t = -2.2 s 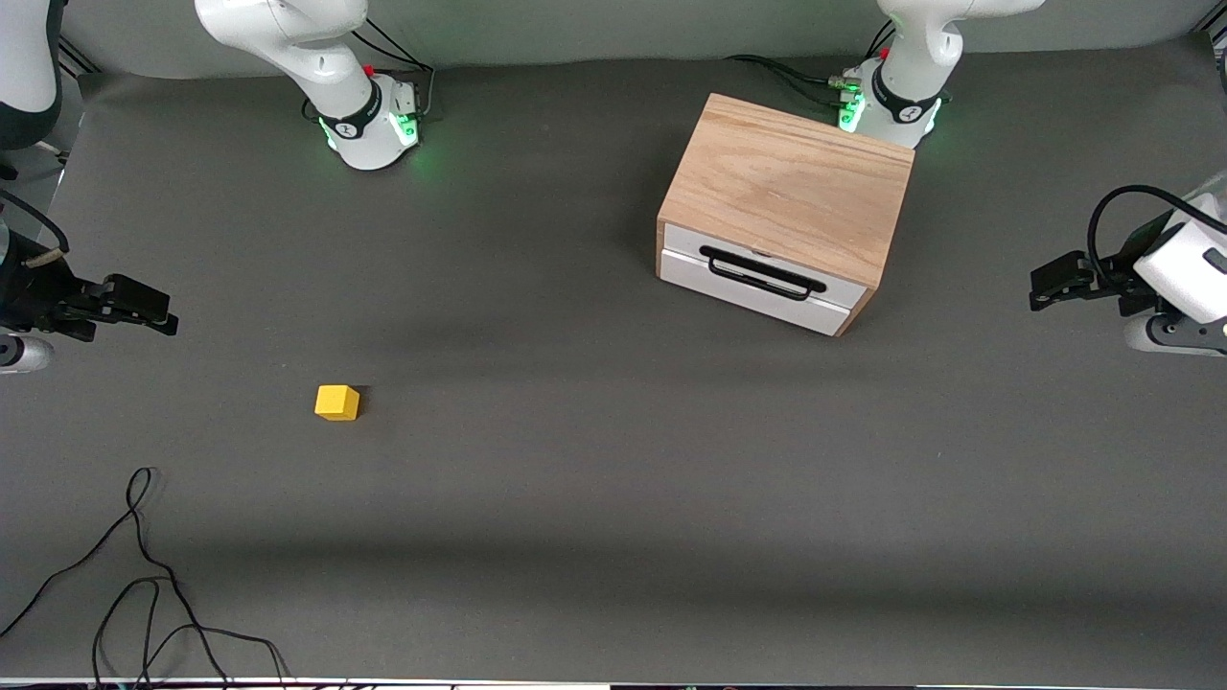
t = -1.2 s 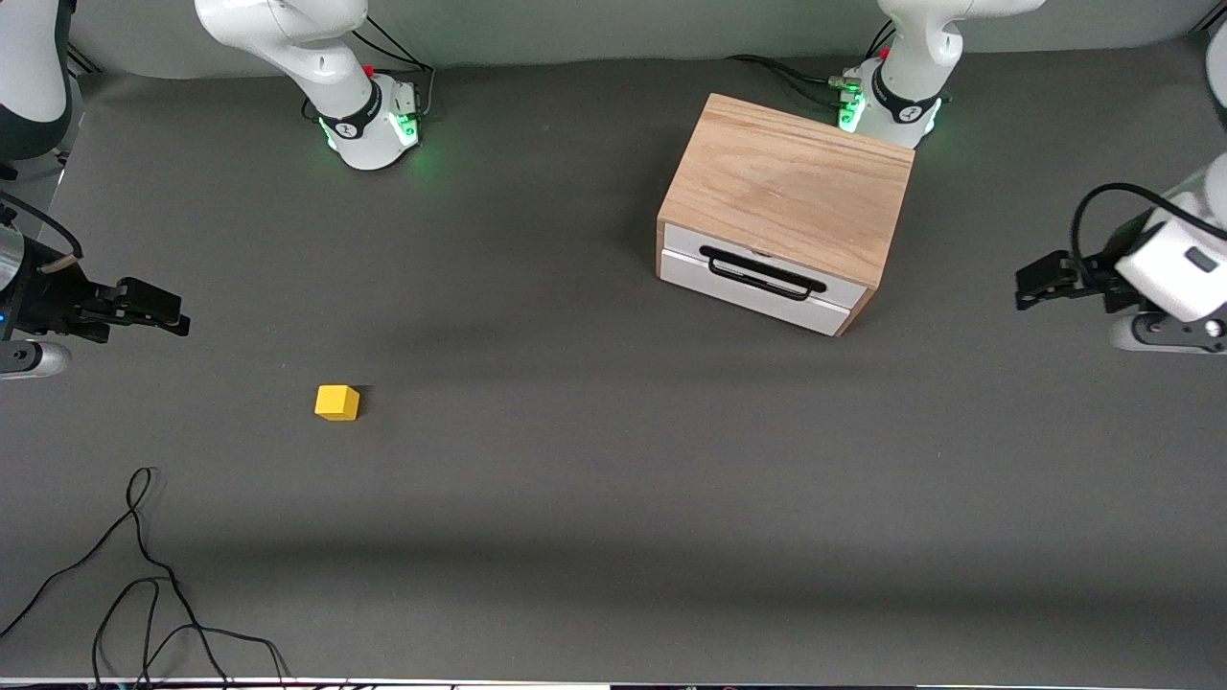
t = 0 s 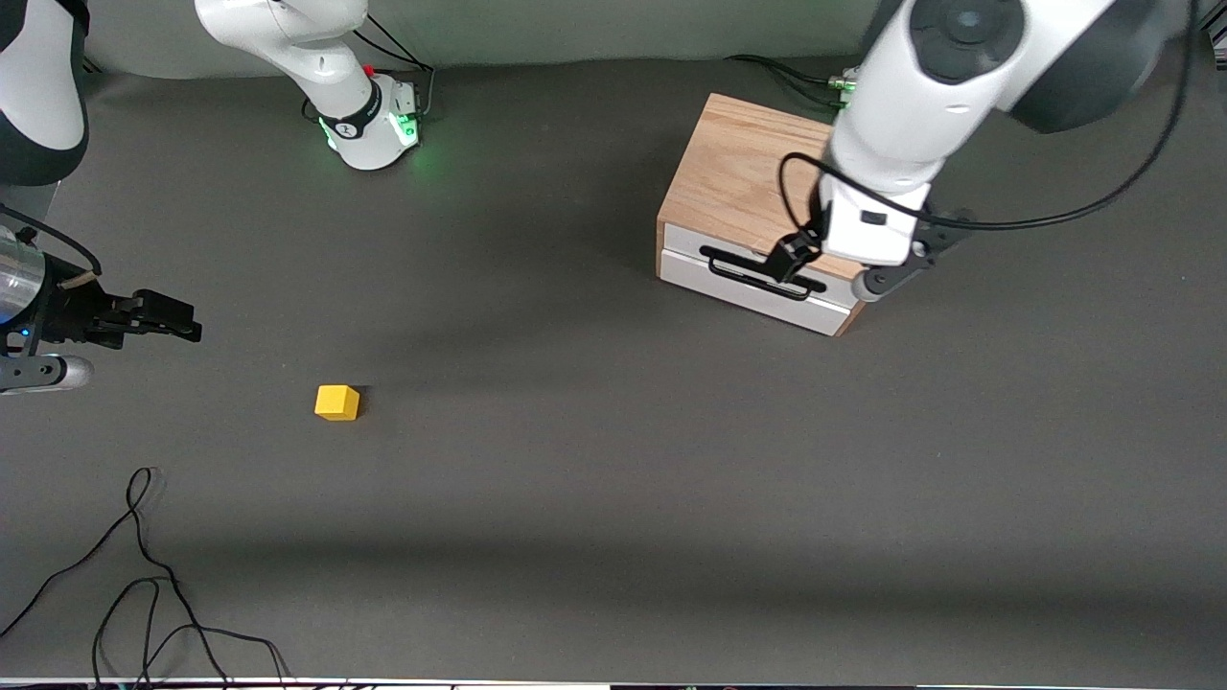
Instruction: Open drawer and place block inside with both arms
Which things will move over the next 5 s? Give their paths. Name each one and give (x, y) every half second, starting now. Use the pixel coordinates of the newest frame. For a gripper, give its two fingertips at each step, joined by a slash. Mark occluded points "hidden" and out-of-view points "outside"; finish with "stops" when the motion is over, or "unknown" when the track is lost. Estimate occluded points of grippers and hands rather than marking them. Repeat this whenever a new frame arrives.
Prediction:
white-fronted wooden drawer with black handle: (778, 232) (778, 232) (778, 232) (778, 232) (778, 232) (778, 232) (778, 232) (778, 233) (776, 238) (770, 251) (763, 266)
robot's left gripper: (788, 275)/(847, 236) (747, 264)/(790, 213) (751, 249)/(791, 195) (741, 295)/(773, 243) (740, 310)/(767, 260) (739, 316)/(764, 267) (737, 321)/(762, 272) (736, 327)/(759, 279) (732, 338)/(755, 290) (725, 356)/(748, 307) (718, 374)/(741, 325)

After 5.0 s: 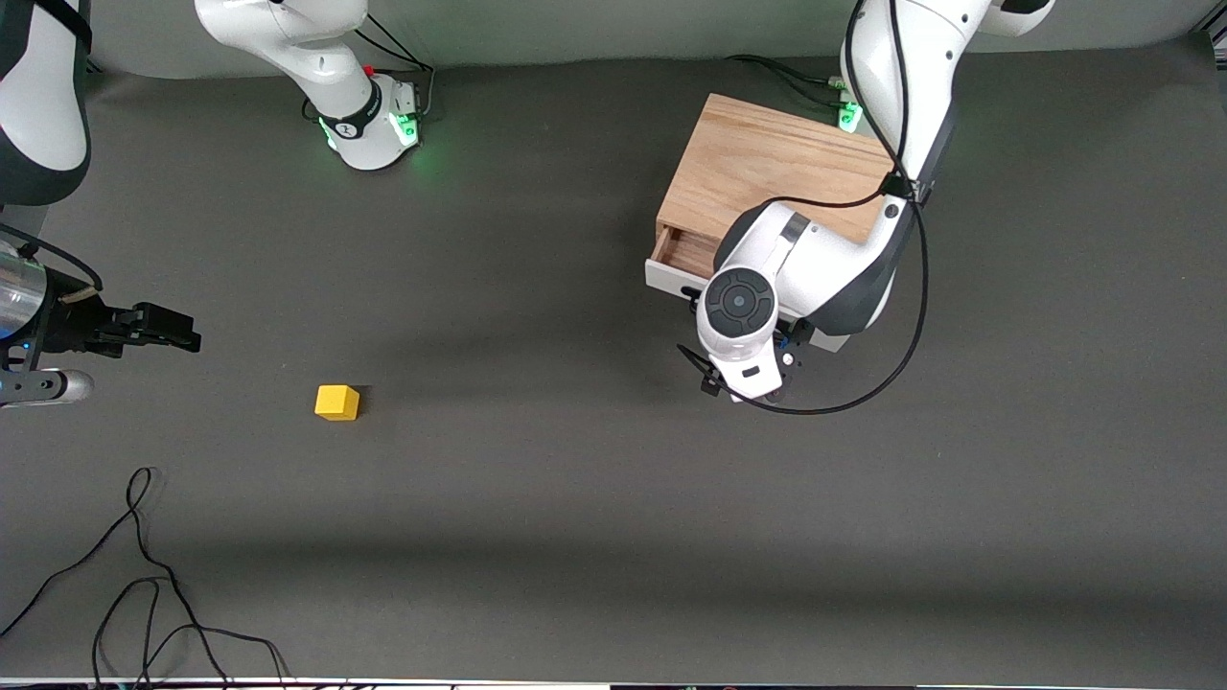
white-fronted wooden drawer with black handle: (763, 266) (758, 279) (750, 296) (746, 305) stops
robot's left gripper: (718, 374)/(741, 325) (711, 389)/(734, 340) (702, 409)/(725, 359) (687, 428)/(710, 378) (703, 454)/(727, 401) (812, 418)/(858, 368) (948, 378)/(1011, 340) (1031, 322)/(1105, 302) (1036, 310)/(1119, 314) (1042, 298)/(1126, 303) (1035, 297)/(1118, 301)
robot's right gripper: (124, 350)/(195, 344) (124, 349)/(195, 344) (124, 349)/(195, 344) (125, 349)/(196, 344) (126, 348)/(197, 343) (130, 348)/(199, 342) (120, 347)/(188, 343) (131, 349)/(199, 343) (131, 354)/(199, 348) (139, 358)/(206, 353) (221, 401)/(279, 397)

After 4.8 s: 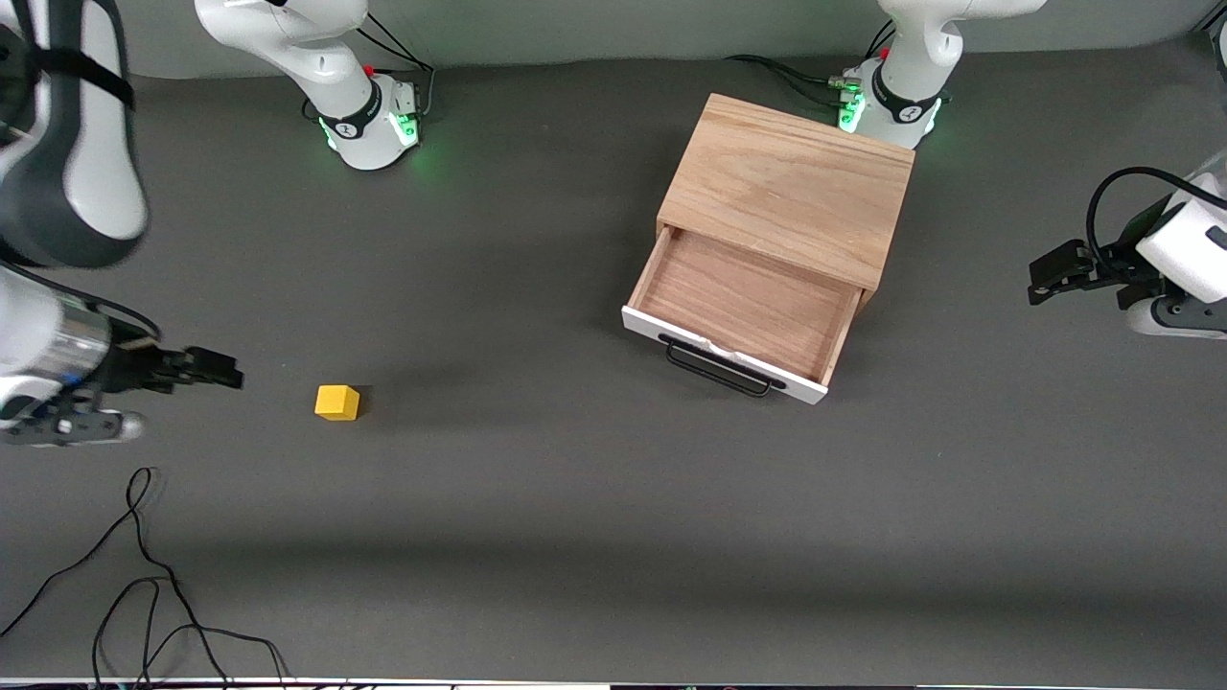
yellow block: (337, 402) (337, 402) (337, 402) (337, 402) (336, 410) (352, 402) (477, 367) (606, 322) hidden hidden hidden
robot's right gripper: (172, 384)/(235, 380) (269, 404)/(322, 400) (301, 406)/(350, 402) (320, 409)/(349, 406) (322, 416)/(351, 413) (322, 411)/(356, 414) (453, 371)/(486, 382) (623, 313)/(659, 322) (699, 298)/(733, 303) (706, 302)/(738, 306) (700, 311)/(733, 315)

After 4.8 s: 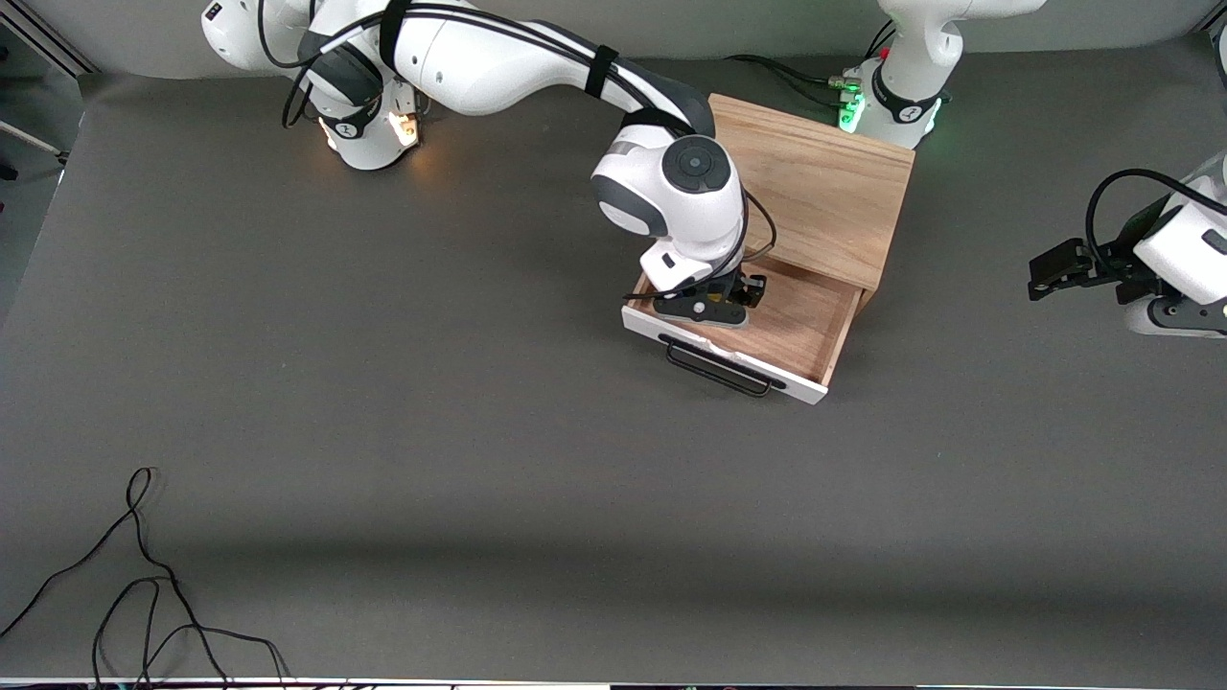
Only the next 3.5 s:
robot's right gripper: (704, 306)/(736, 310) (692, 307)/(742, 314) (687, 315)/(745, 324) (603, 335)/(662, 357) (448, 361)/(510, 386) (255, 373)/(319, 387) (181, 367)/(246, 370) (181, 332)/(247, 332)

